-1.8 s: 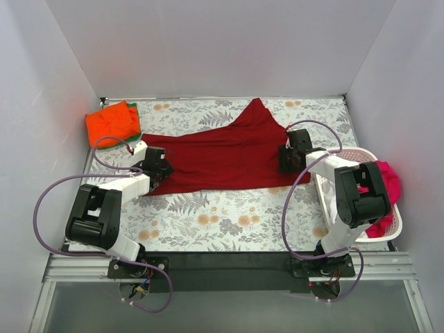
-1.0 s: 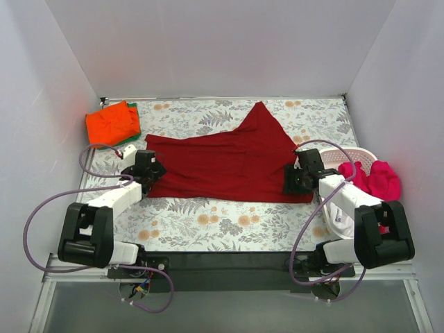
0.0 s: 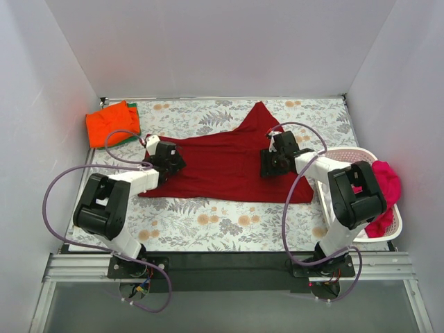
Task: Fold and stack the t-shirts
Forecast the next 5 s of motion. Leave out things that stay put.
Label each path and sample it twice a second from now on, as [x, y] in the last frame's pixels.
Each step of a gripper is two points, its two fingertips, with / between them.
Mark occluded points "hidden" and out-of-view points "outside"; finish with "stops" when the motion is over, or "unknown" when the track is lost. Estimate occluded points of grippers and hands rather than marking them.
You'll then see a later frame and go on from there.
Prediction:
dark red t-shirt: [232, 165] [231, 169] [230, 173] stops
robot's left gripper: [162, 173]/[179, 163] [157, 186]/[173, 175] [139, 177]/[154, 165] [139, 181]/[152, 172] [140, 179]/[148, 173] [142, 175]/[147, 172] [143, 175]/[147, 173] [143, 175]/[146, 173] [137, 169]/[139, 167] [136, 170]/[139, 169] [137, 169]/[142, 165]
robot's right gripper: [260, 174]/[271, 173] [261, 183]/[272, 182] [263, 187]/[274, 185] [261, 190]/[272, 187] [262, 191]/[272, 189] [262, 192]/[272, 190] [262, 192]/[272, 190] [262, 192]/[272, 190] [262, 191]/[272, 189] [261, 188]/[272, 186] [260, 178]/[270, 176]

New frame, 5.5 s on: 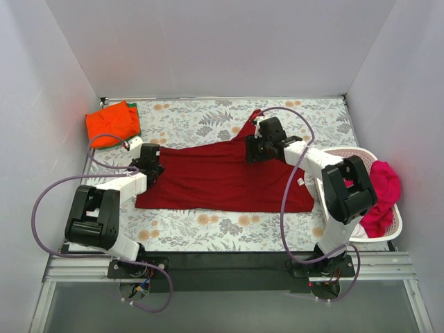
dark red t-shirt: [230, 175] [229, 175] [228, 175] [228, 174] [228, 174] [228, 175] [228, 179] [228, 182] [228, 184] stops
robot's left gripper: [150, 171]/[156, 167] [178, 177]/[185, 174] [191, 196]/[198, 193] [190, 206]/[197, 203] [187, 206]/[194, 203] [189, 184]/[199, 180] [187, 191]/[197, 188] [184, 199]/[195, 195] [171, 176]/[183, 169] [140, 164]/[149, 156] [140, 159]/[147, 151]
robot's right gripper: [246, 159]/[257, 157] [240, 160]/[250, 158] [246, 163]/[252, 161] [250, 162]/[251, 162] [249, 157]/[251, 157] [253, 165]/[266, 162] [262, 185]/[275, 182] [263, 196]/[276, 194] [263, 200]/[276, 198] [262, 195]/[276, 192] [263, 196]/[277, 194]

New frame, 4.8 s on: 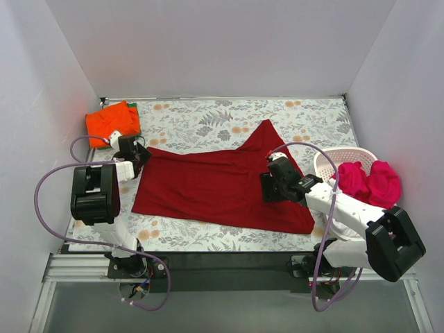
robot's left gripper: [139, 161]/[147, 153] [143, 155]/[148, 149] [144, 151]/[146, 149] [145, 152]/[146, 150] [146, 152]/[148, 150] [146, 153]/[148, 151] [146, 153]/[148, 151] [146, 153]/[148, 152] [146, 154]/[148, 152] [146, 151]/[148, 149] [143, 146]/[145, 144]
robot's right gripper: [263, 197]/[277, 195] [264, 198]/[278, 196] [265, 198]/[279, 195] [258, 142]/[273, 140] [264, 124]/[277, 124] [265, 124]/[277, 125] [267, 123]/[278, 124] [262, 123]/[272, 122] [265, 124]/[267, 124] [274, 129]/[275, 129] [278, 144]/[280, 144]

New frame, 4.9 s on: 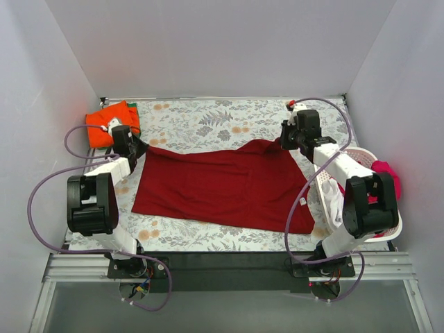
robot's left gripper: [144, 145]/[146, 144] [141, 151]/[143, 149] [138, 156]/[140, 155] [138, 166]/[140, 164] [134, 177]/[140, 170] [166, 167]/[179, 159] [176, 172]/[189, 166] stops
robot's right gripper: [278, 141]/[279, 141] [290, 146]/[292, 146] [298, 160]/[300, 160] [298, 178]/[300, 178] [295, 185]/[297, 185] [296, 187]/[298, 187] [282, 193]/[294, 192] [259, 204]/[269, 201] [262, 205]/[270, 203] [262, 202]/[264, 202] [254, 205]/[260, 202]

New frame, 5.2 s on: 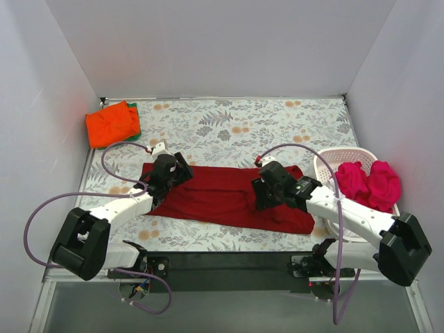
robot's right gripper: [258, 203]/[270, 198] [278, 206]/[289, 205] [276, 216]/[285, 216] [279, 214]/[280, 214] [287, 206]/[289, 206] [301, 198]/[303, 198] [285, 196]/[301, 195] [256, 200]/[267, 197] [250, 206]/[259, 202] [250, 208]/[256, 206] [254, 209]/[256, 208]

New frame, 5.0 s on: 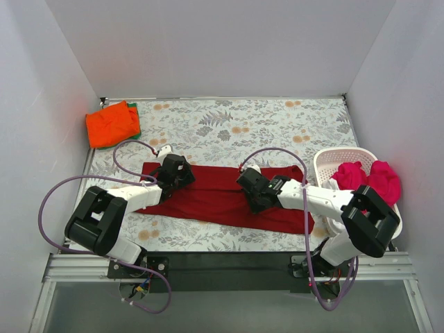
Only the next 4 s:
dark red t-shirt: [226, 197] [226, 197] [226, 197] [226, 197] [226, 197] [221, 194] [216, 190] stops
robot's left gripper: [178, 180]/[191, 174] [178, 180]/[192, 174] [178, 180]/[192, 174] [183, 169]/[196, 163] [185, 163]/[198, 157] [176, 159]/[187, 151] [172, 158]/[184, 150] stops
robot's right gripper: [254, 208]/[256, 208] [247, 210]/[249, 209] [256, 187]/[271, 184] [287, 162]/[300, 162] [285, 165]/[292, 165] [289, 165]/[291, 165] [273, 163]/[284, 163] [276, 178]/[278, 178] [283, 177]/[285, 177]

